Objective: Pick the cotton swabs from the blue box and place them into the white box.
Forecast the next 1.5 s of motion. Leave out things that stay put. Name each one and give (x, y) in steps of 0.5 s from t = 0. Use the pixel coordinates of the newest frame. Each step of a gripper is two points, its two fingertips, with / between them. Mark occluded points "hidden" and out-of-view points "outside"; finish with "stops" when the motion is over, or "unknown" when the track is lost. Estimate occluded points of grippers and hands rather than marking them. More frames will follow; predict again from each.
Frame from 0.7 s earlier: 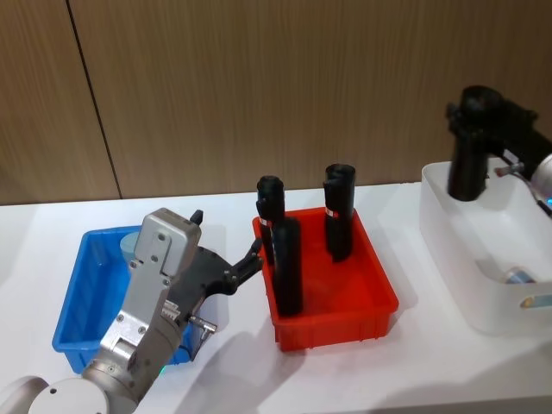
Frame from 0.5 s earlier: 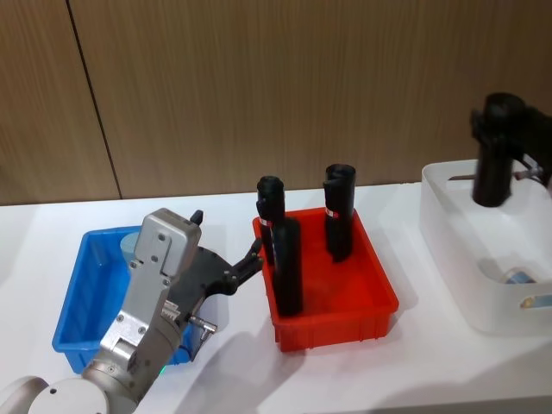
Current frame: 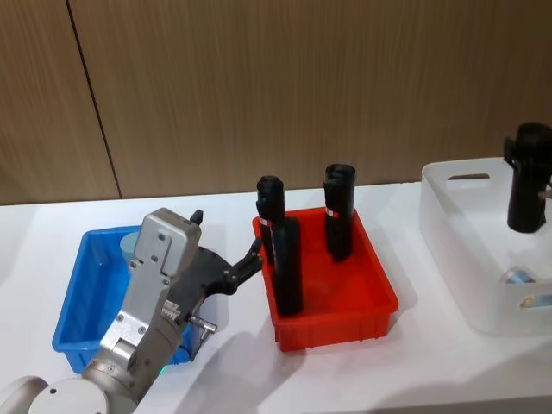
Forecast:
black garbage bag roll: (530, 178) (534, 220) (513, 226) (492, 232)
robot's right gripper: (508, 140)/(536, 133) (508, 159)/(545, 152) (504, 161)/outside (506, 150)/outside

